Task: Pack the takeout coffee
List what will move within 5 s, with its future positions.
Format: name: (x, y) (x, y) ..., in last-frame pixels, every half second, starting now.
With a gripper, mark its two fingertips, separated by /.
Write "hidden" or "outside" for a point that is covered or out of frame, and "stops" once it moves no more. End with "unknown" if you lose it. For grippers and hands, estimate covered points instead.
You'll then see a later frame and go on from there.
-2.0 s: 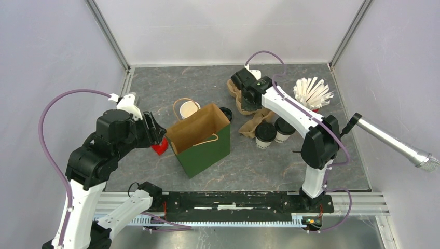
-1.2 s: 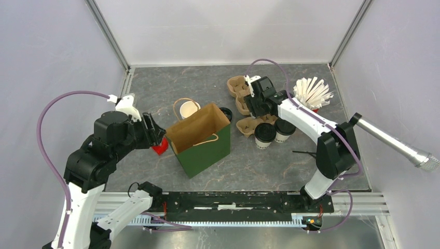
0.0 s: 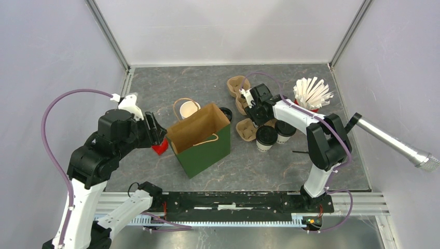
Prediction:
brown cardboard cup carrier: (256, 127) (257, 124) (258, 124) (258, 125) (257, 125) (256, 125) (256, 125) (254, 112) (252, 94) (230, 81) (199, 105)
white coffee cup with black lid: (266, 138) (266, 138) (266, 138) (266, 138) (264, 139) (259, 147) (254, 156) (249, 176) (247, 197) (247, 193) (248, 179)
robot's left gripper: (153, 131)/(166, 130) (154, 135)/(167, 133) (159, 140)/(173, 137) (161, 141)/(174, 138) (161, 140)/(174, 138) (162, 139)/(175, 137) (162, 139)/(176, 136) (161, 140)/(174, 137) (161, 140)/(175, 137) (169, 138)/(173, 137) (174, 137)/(174, 137)
robot's right gripper: (256, 125)/(262, 121) (256, 119)/(261, 116) (255, 109)/(263, 104) (253, 124)/(264, 117) (253, 121)/(262, 115) (255, 124)/(265, 118) (254, 127)/(263, 121) (254, 119)/(261, 114) (251, 93)/(259, 90) (225, 77)/(233, 73) (193, 110)/(199, 106)

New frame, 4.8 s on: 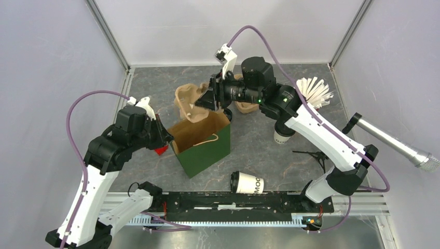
green paper bag: (199, 139) (201, 138) (203, 137) (208, 135) (210, 135) stops
brown cardboard cup carrier: (200, 100) (197, 116) (200, 123) (203, 126) (205, 127) (205, 129) hidden hidden hidden hidden hidden
white coffee cup with black lid: (247, 183) (250, 170) (252, 163) (255, 157) (257, 154) (259, 151) (263, 148) (266, 144) (269, 142) stops
robot's left gripper: (173, 137)/(173, 137) (175, 136)/(175, 136) (177, 134)/(177, 134) (178, 134)/(178, 134) (180, 134)/(180, 134) (178, 133)/(181, 133) (175, 135)/(182, 133) (174, 134)/(184, 131) (175, 133)/(185, 131) (172, 131)/(182, 129) (165, 129)/(177, 128)
robot's right gripper: (197, 101)/(202, 97) (193, 118)/(198, 114) (199, 123)/(204, 119) (204, 128)/(211, 123) (205, 128)/(213, 122) (206, 131)/(216, 123) (202, 132)/(212, 124) (198, 125)/(208, 115) (228, 104)/(246, 99) (256, 116)/(270, 119) (254, 124)/(265, 128)

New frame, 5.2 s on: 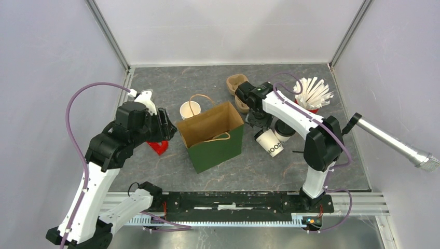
white coffee cup with black lid: (269, 142) (269, 142) (269, 142) (271, 142) (272, 142) (272, 141) (272, 141) (272, 141) (270, 146) (267, 151) (261, 155)
robot's left gripper: (164, 129)/(176, 129) (163, 129)/(175, 128) (163, 129)/(175, 128) (163, 128)/(175, 127) (163, 127)/(175, 126) (162, 129)/(174, 128) (163, 130)/(175, 130) (164, 130)/(176, 129) (164, 129)/(177, 129) (162, 121)/(175, 120) (165, 111)/(177, 111)
robot's right gripper: (254, 126)/(265, 130) (258, 130)/(268, 134) (261, 130)/(268, 133) (265, 133)/(267, 134) (258, 131)/(265, 133) (257, 125)/(268, 126) (258, 129)/(269, 129) (260, 129)/(270, 129) (264, 132)/(269, 132) (265, 135)/(270, 135) (261, 144)/(266, 144)

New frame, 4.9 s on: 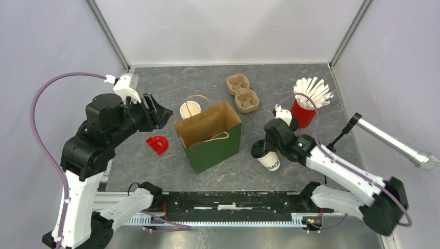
white coffee cup with black lid: (265, 155) (250, 157) (254, 156) (254, 156) (254, 156) (254, 157) (254, 157) (253, 157) (253, 157) (241, 123) (225, 96)
robot's left gripper: (160, 112)/(173, 111) (179, 106)/(189, 107) (190, 103)/(200, 105) (222, 105)/(235, 113) (258, 131)/(272, 144) (253, 144)/(265, 160) (253, 142)/(265, 158) (250, 146)/(260, 162) (249, 146)/(259, 163) (249, 126)/(261, 143) (201, 88)/(222, 99)
robot's right gripper: (265, 142)/(270, 142) (250, 149)/(254, 147) (250, 152)/(264, 148) (267, 125)/(286, 124) (328, 106)/(349, 113) (333, 102)/(356, 111) (341, 105)/(363, 115) (340, 106)/(361, 116) (336, 107)/(357, 117) (307, 111)/(328, 117) (276, 105)/(295, 107)

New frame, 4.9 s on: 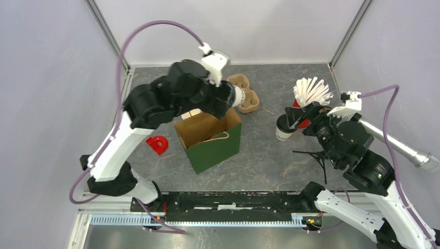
green paper bag: (210, 137) (209, 136) (208, 136) (211, 136) (228, 135) (238, 135) stops
white coffee cup with black lid: (231, 95) (201, 104) (199, 112) (203, 116) (219, 114) (229, 128) hidden hidden hidden hidden hidden
robot's left gripper: (211, 91)/(231, 103) (179, 101)/(200, 112) (179, 108)/(198, 121) (182, 110)/(200, 124) (197, 105)/(213, 120) (213, 120)/(224, 139) (219, 127)/(227, 150) (220, 130)/(226, 153) (224, 136)/(229, 159) (224, 137)/(228, 160) (226, 125)/(230, 148)
robot's right gripper: (285, 107)/(304, 110) (235, 103)/(249, 98) (221, 107)/(230, 103) (225, 100)/(225, 100) (252, 108)/(252, 108) (263, 112)/(263, 112) (265, 116)/(265, 116) (263, 124)/(265, 123) (262, 114)/(268, 112) (265, 124)/(267, 124) (265, 120)/(265, 120)

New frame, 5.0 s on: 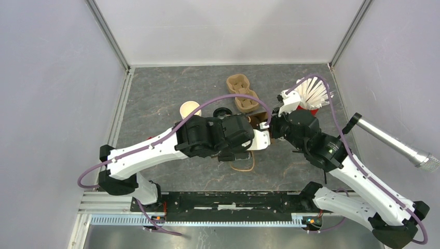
robot's left gripper: (226, 125)/(230, 147) (223, 128)/(225, 150) (226, 134)/(226, 156) (225, 129)/(226, 151) (226, 131)/(226, 152) (225, 135)/(224, 156) (225, 135)/(224, 156) (224, 131)/(224, 152) (224, 133)/(225, 153) (224, 135)/(225, 155) (221, 142)/(221, 148)
robot's right gripper: (265, 120)/(265, 120) (264, 128)/(264, 128) (266, 136)/(269, 135) (266, 136)/(266, 136) (265, 137)/(265, 137) (263, 138)/(266, 137) (265, 138)/(265, 138) (263, 138)/(263, 138) (263, 139)/(266, 138) (267, 144)/(267, 144) (264, 146)/(264, 146)

